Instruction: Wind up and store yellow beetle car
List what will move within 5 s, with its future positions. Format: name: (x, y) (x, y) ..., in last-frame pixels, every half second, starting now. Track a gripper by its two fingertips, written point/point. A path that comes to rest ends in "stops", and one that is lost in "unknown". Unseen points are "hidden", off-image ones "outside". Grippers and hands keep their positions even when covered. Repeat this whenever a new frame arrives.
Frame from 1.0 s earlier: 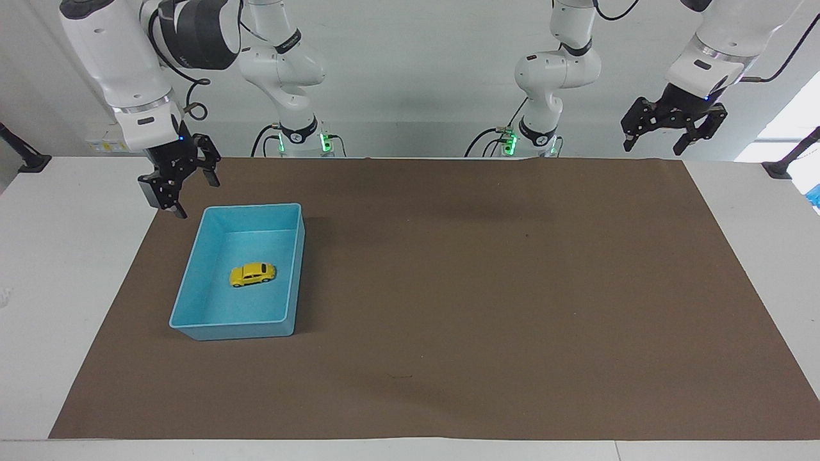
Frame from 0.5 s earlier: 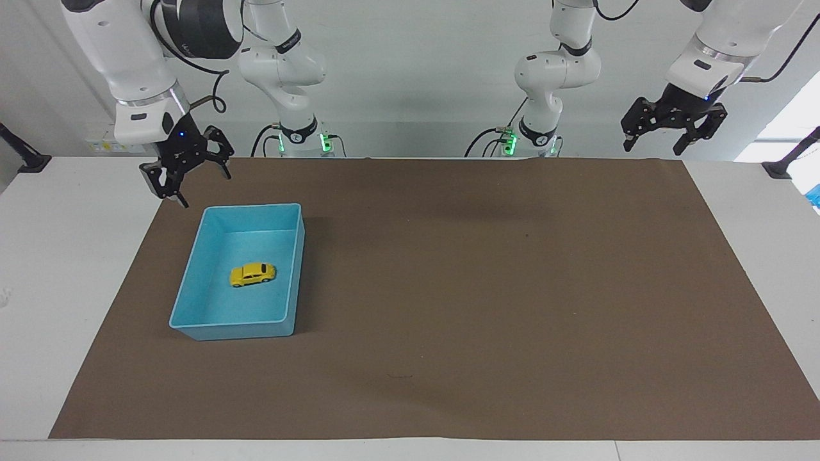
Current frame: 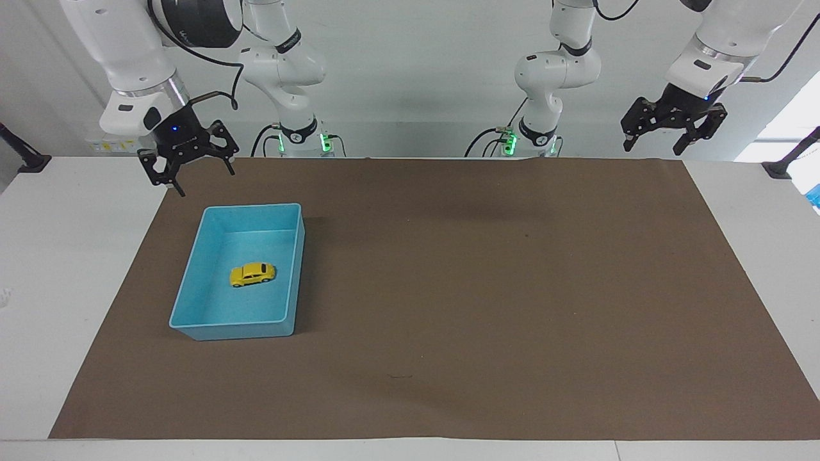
robot's right gripper: (184, 192)/(229, 173) (197, 176)/(245, 167) (193, 172)/(241, 166) (191, 168)/(238, 165) (188, 161)/(235, 162) stops

